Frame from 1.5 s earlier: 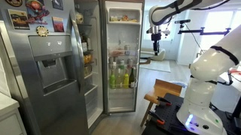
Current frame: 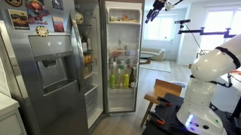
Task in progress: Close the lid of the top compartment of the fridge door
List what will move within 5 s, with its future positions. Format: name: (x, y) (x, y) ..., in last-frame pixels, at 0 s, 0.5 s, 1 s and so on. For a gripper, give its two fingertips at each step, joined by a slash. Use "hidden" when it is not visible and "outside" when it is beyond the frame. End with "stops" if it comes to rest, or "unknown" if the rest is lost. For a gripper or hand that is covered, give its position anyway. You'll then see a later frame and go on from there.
gripper: (150, 21)/(146, 22) (150, 3)/(143, 4) outside outside outside (139, 4)/(133, 4) (134, 6)/(132, 6) (132, 8)/(132, 8) (133, 8)/(133, 8) (135, 9)/(134, 9) (135, 10)/(135, 10)

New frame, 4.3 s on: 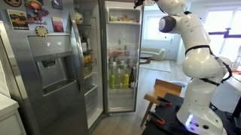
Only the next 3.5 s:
clear plastic compartment lid: (125, 9) (125, 10) (125, 11) (125, 13) (125, 16) stops
gripper: (134, 8)/(134, 8) (135, 10)/(135, 10) (135, 11)/(135, 11) (135, 16)/(135, 16) (138, 20)/(138, 20) (147, 17)/(147, 17) (154, 14)/(154, 14) (155, 11)/(155, 9)

